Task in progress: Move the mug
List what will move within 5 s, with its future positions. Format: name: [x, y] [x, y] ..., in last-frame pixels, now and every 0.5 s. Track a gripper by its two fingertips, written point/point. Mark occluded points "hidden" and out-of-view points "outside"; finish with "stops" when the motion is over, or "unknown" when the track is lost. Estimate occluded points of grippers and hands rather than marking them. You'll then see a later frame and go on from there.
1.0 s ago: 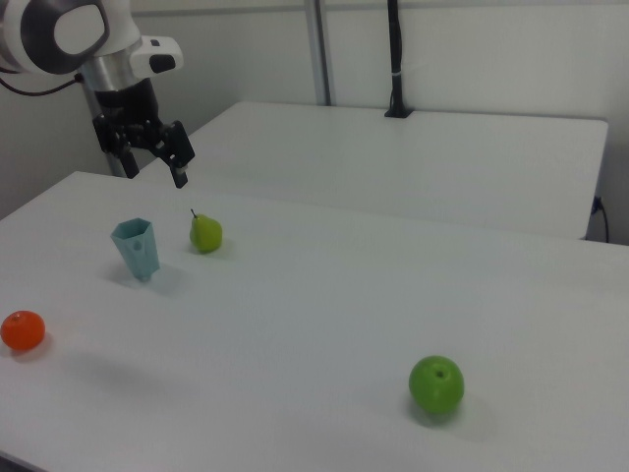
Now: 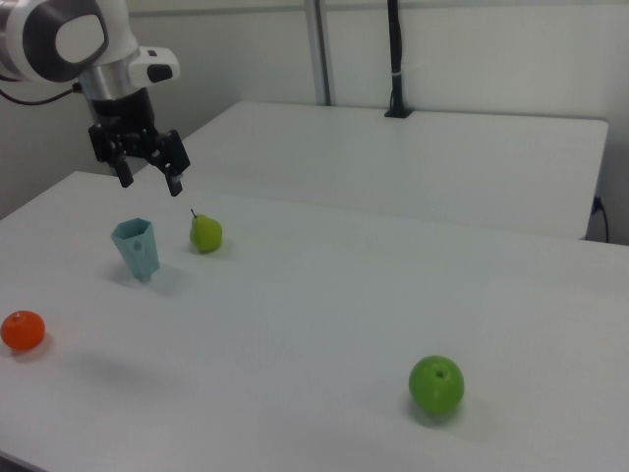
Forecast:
light blue hexagonal mug: [137, 249] [137, 249] [137, 249] [137, 249] [137, 250] [137, 250] [138, 248] [138, 245] [140, 240] [142, 226] [144, 211]
gripper: [176, 193]/[132, 186] [163, 205]/[116, 200] [164, 208]/[120, 207] [167, 213]/[124, 217] [159, 229]/[117, 236] [156, 245]/[120, 253] [152, 255]/[126, 261] [147, 256]/[133, 260] [146, 256]/[134, 259] [146, 236]/[135, 239] [148, 221]/[136, 223]

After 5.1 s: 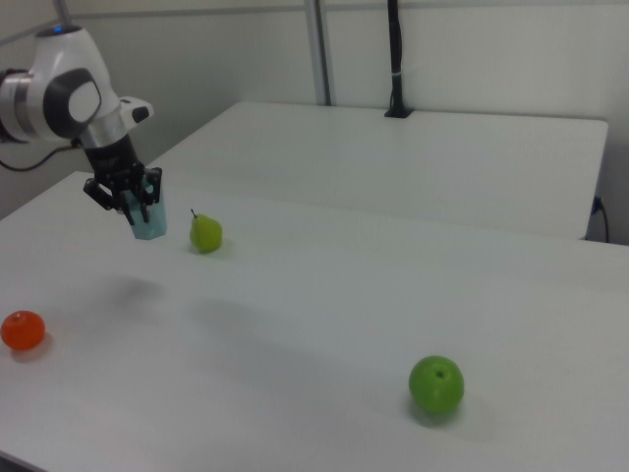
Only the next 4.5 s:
light blue hexagonal mug: [144, 209] [183, 215] [210, 285] [236, 309] [262, 324] [267, 327] stops
gripper: [148, 221]/[135, 223] [181, 227]/[167, 227] [203, 300]/[189, 298] [239, 348]/[226, 345] [263, 353]/[251, 351] [266, 357]/[249, 354] [269, 351]/[223, 342] [229, 259]/[178, 251] [178, 191]/[136, 177] [197, 167]/[156, 154]

